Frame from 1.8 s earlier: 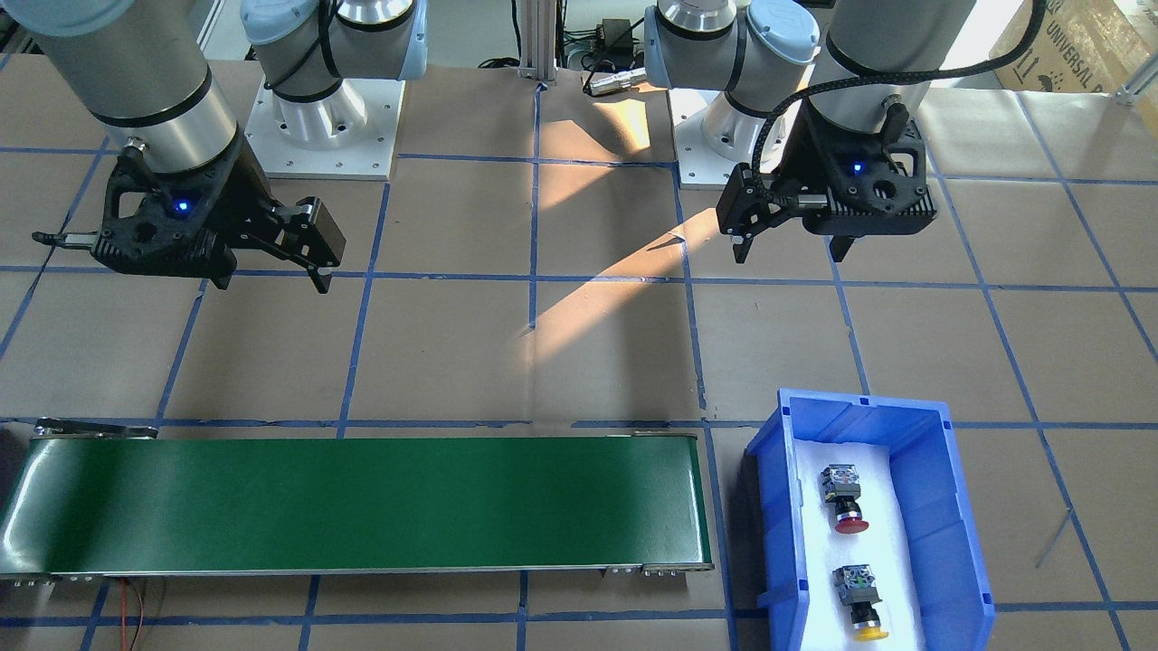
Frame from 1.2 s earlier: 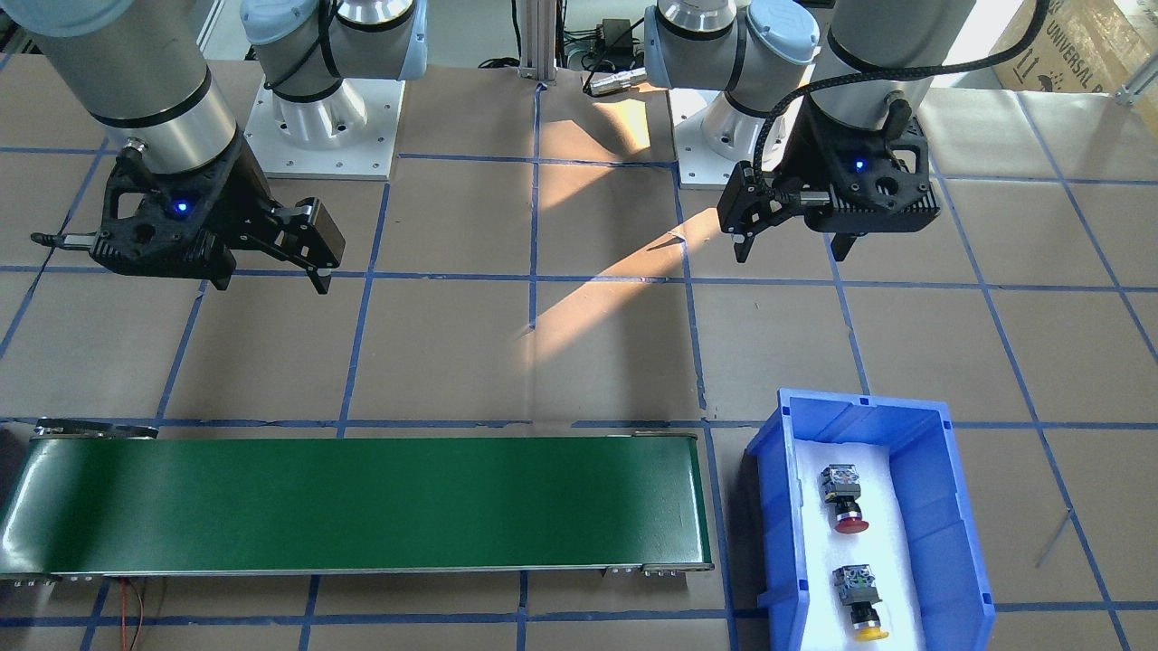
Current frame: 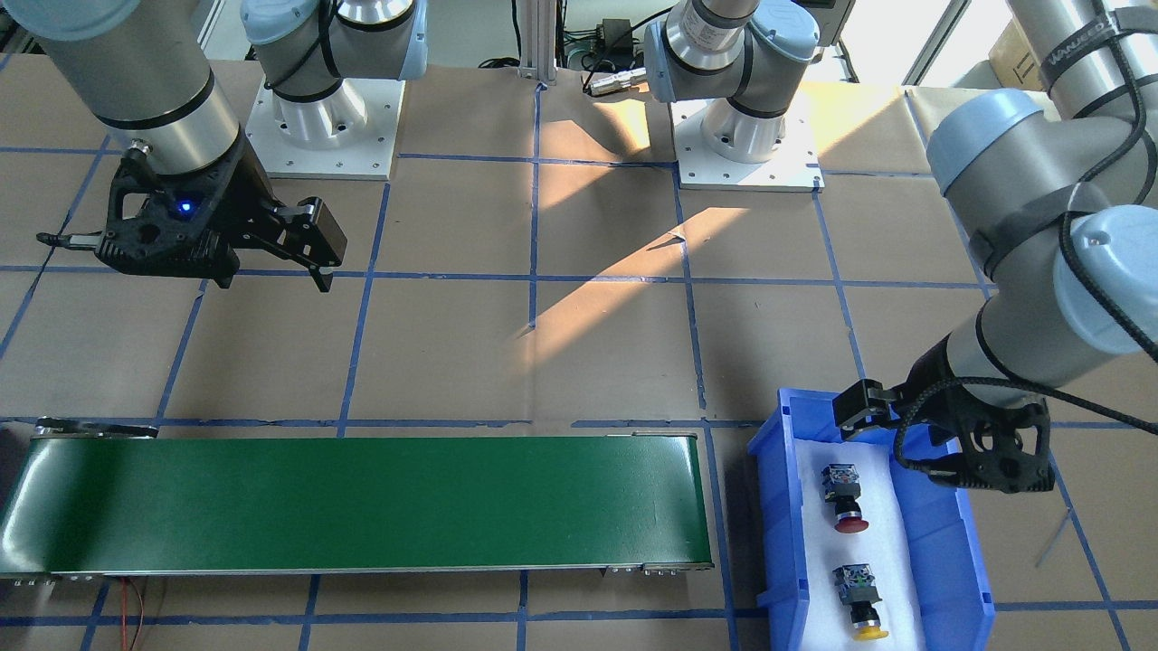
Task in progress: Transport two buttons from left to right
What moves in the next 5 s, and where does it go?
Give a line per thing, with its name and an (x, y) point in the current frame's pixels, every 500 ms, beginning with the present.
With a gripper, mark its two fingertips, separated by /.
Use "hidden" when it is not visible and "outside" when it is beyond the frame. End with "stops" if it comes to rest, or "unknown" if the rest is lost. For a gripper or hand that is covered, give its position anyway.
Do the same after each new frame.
red push button: (843, 497) (843, 497) (843, 497) (843, 497) (852, 489) (864, 477) (854, 461) (769, 483) (707, 502) (700, 504) (693, 506)
robot's left gripper: (926, 434)/(844, 429) (907, 484)/(831, 477) (888, 499)/(820, 490) (877, 504)/(821, 497) (858, 500)/(829, 497) (881, 501)/(850, 498) (863, 462)/(828, 459) (742, 487)/(706, 487) (713, 504)/(679, 505) (706, 508)/(671, 509) (703, 508)/(669, 510)

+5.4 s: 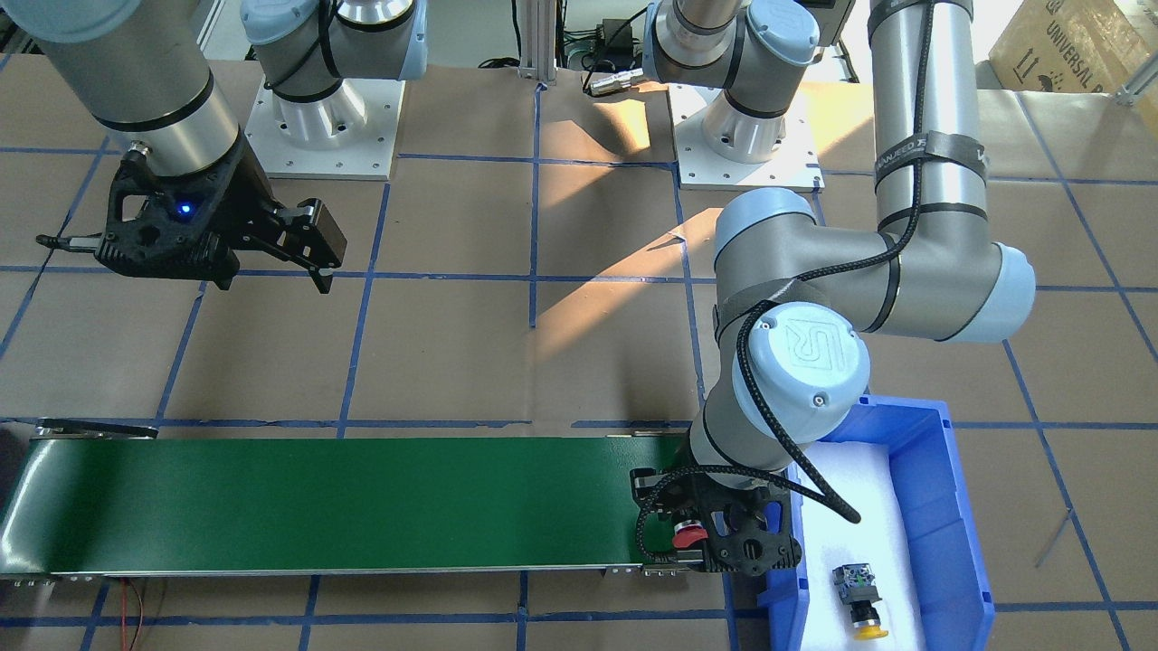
red push button: (688, 508) (673, 505) (658, 502) (645, 501) (634, 500) (623, 499) (613, 499) (602, 499) (591, 499) (579, 499) (568, 500)
yellow push button: (859, 600) (859, 600) (859, 600) (859, 600) (859, 600) (859, 600) (859, 600) (859, 600) (859, 600) (859, 600) (853, 573)
robot's left gripper: (697, 509)/(663, 511) (688, 512)/(655, 513) (668, 502)/(636, 502) (661, 497)/(627, 497) (684, 494)/(613, 494) (723, 481)/(642, 484) (871, 463)/(792, 481) (939, 531)/(867, 552) (914, 578)/(847, 597) (888, 593)/(829, 607) (866, 597)/(825, 606)

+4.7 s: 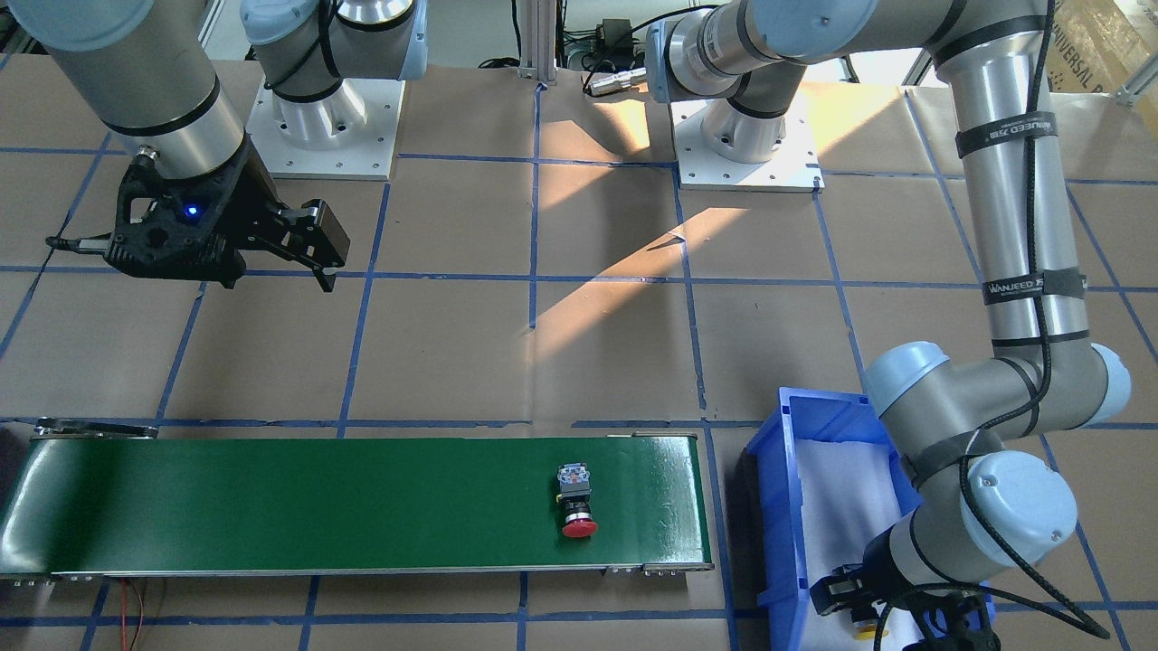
red push button: (575, 499) (564, 500) (552, 500) (540, 501) (528, 501) (517, 501) (507, 501) (494, 501) (482, 501) (471, 502) (460, 503)
yellow push button: (859, 600) (849, 560) (838, 519) (785, 490) (697, 498) (679, 503) (665, 508) (655, 508) (643, 508) (631, 508) (619, 508)
robot's left gripper: (877, 595)/(822, 607) (863, 597)/(834, 603) (903, 536)/(869, 543) (802, 482)/(764, 483) (718, 492)/(682, 492) (686, 493)/(654, 495) (683, 504)/(649, 506) (713, 468)/(638, 477) (749, 364)/(669, 373) (782, 301)/(699, 303) (781, 259)/(699, 259)

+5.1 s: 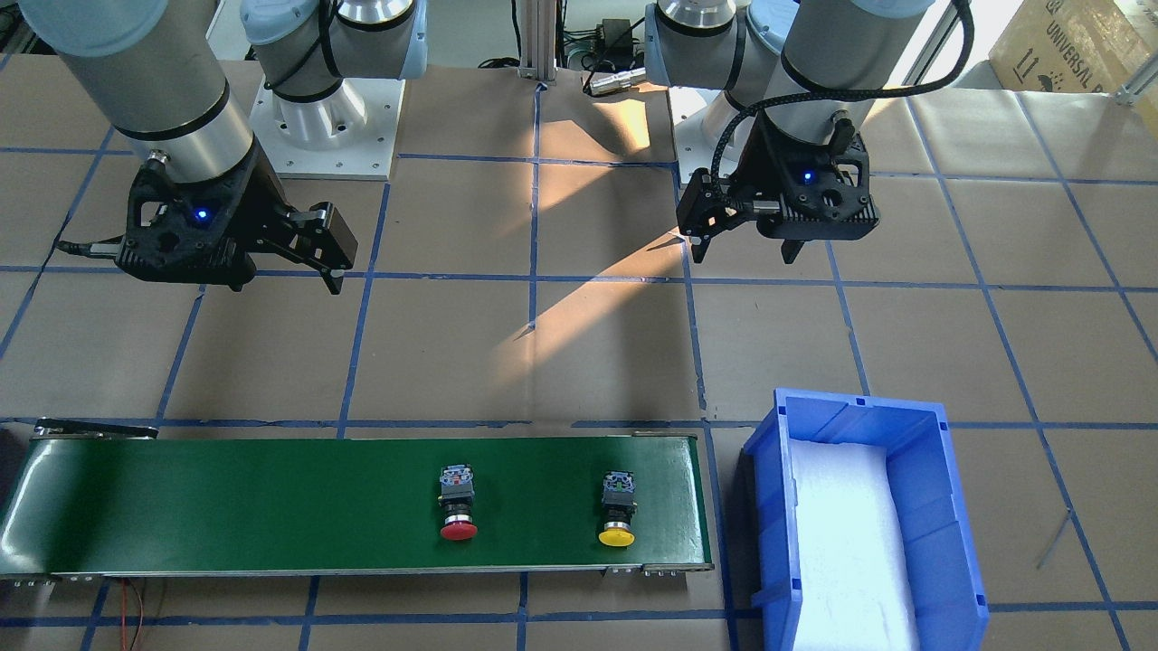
red push button: (458, 503) (446, 503) (434, 503) (422, 503) (411, 503) (399, 503) (387, 503) (375, 503) (363, 503) (351, 503) (339, 503)
yellow push button: (617, 508) (606, 508) (595, 508) (584, 508) (572, 508) (561, 508) (549, 509) (536, 510) (525, 510) (513, 510) (502, 510)
robot's right gripper: (336, 286)/(247, 283) (335, 286)/(246, 283) (336, 286)/(247, 284) (336, 286)/(246, 284) (335, 286)/(245, 284) (334, 286)/(245, 284) (333, 286)/(244, 284) (332, 287)/(242, 284) (329, 287)/(240, 285) (322, 288)/(233, 284) (305, 292)/(215, 286)

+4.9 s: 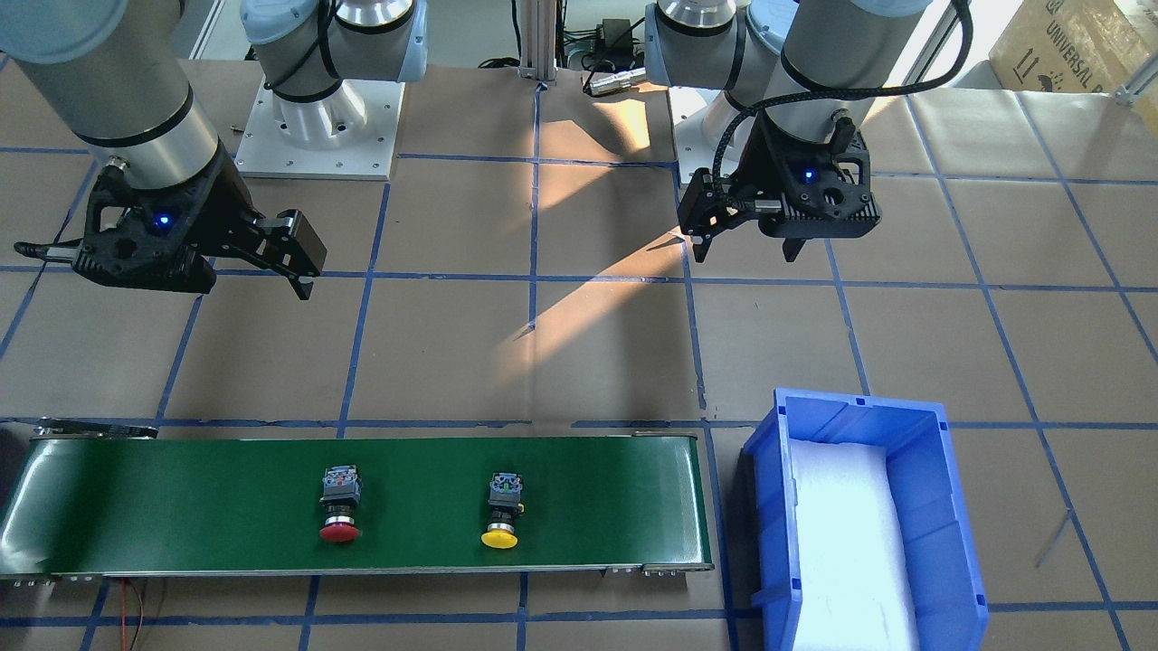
red push button: (340, 503) (328, 503) (317, 504) (305, 505) (294, 505) (283, 505) (272, 505) (261, 505) (250, 505) (239, 505) (228, 505)
yellow push button: (503, 510) (491, 510) (480, 510) (469, 510) (458, 510) (447, 510) (436, 510) (426, 510) (414, 510) (402, 510) (392, 511)
robot's right gripper: (305, 292)/(215, 286) (301, 298)/(211, 292) (251, 327)/(158, 318) (210, 390)/(119, 377) (184, 445)/(97, 430) (178, 466)/(92, 451) (186, 471)/(102, 457) (188, 474)/(104, 459) (192, 483)/(110, 469) (219, 480)/(139, 469) (251, 490)/(175, 482)

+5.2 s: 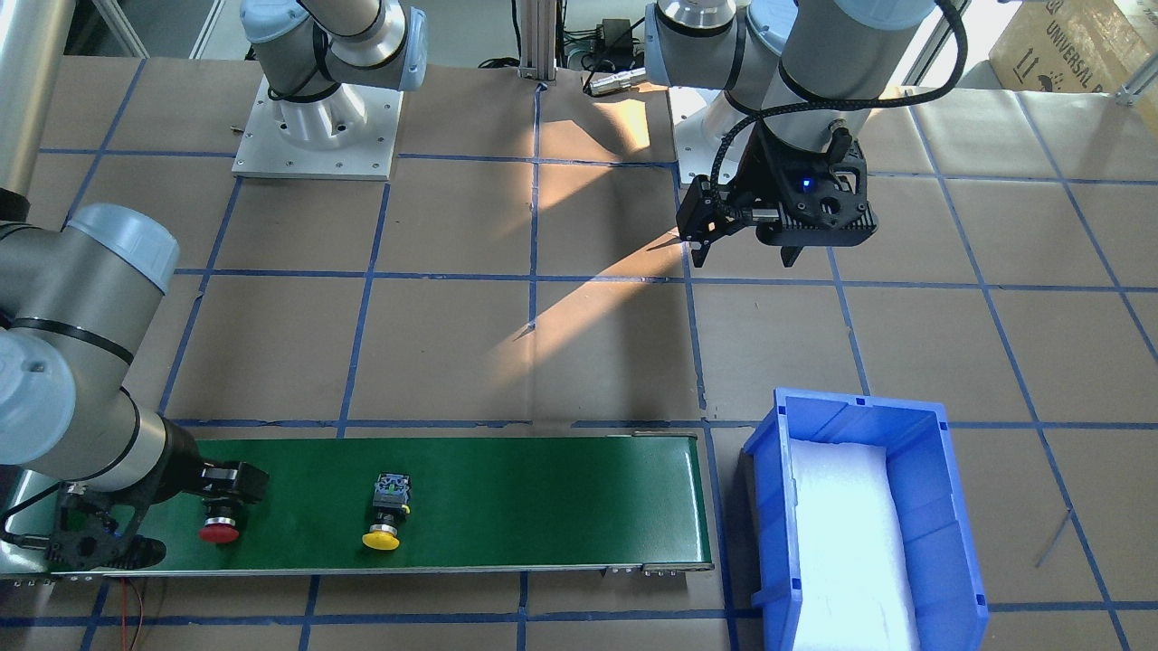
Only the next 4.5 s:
red push button: (223, 505) (201, 505) (179, 506) hidden hidden hidden hidden hidden hidden hidden
yellow push button: (387, 512) (376, 512) (365, 512) (354, 512) (341, 512) (329, 512) (318, 512) (307, 512) (296, 513) (284, 513)
robot's right gripper: (255, 493)/(180, 486) (261, 487)/(196, 480) (241, 487)/(204, 484) (137, 468)/(102, 465) (24, 414)/outside outside outside outside outside outside

